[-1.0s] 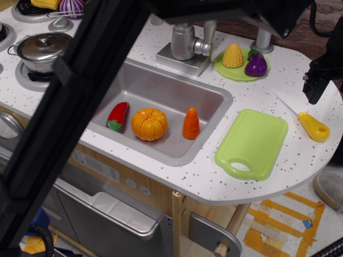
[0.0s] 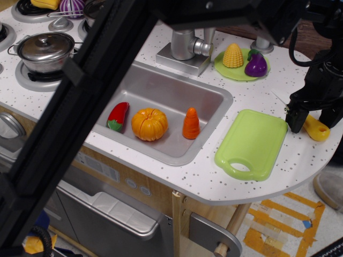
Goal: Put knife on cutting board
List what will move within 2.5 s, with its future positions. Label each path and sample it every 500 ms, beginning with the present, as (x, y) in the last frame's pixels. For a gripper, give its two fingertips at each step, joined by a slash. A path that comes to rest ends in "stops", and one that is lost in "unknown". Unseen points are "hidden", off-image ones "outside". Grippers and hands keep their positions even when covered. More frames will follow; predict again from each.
yellow-handled toy knife: (308, 121) (308, 121) (317, 107) (293, 100) (268, 125) (265, 139)
black gripper: (295, 132)/(325, 127) (301, 131)/(321, 126) (310, 117)/(330, 111) (288, 112)/(307, 106) (263, 137)/(282, 130) (253, 145)/(279, 138)

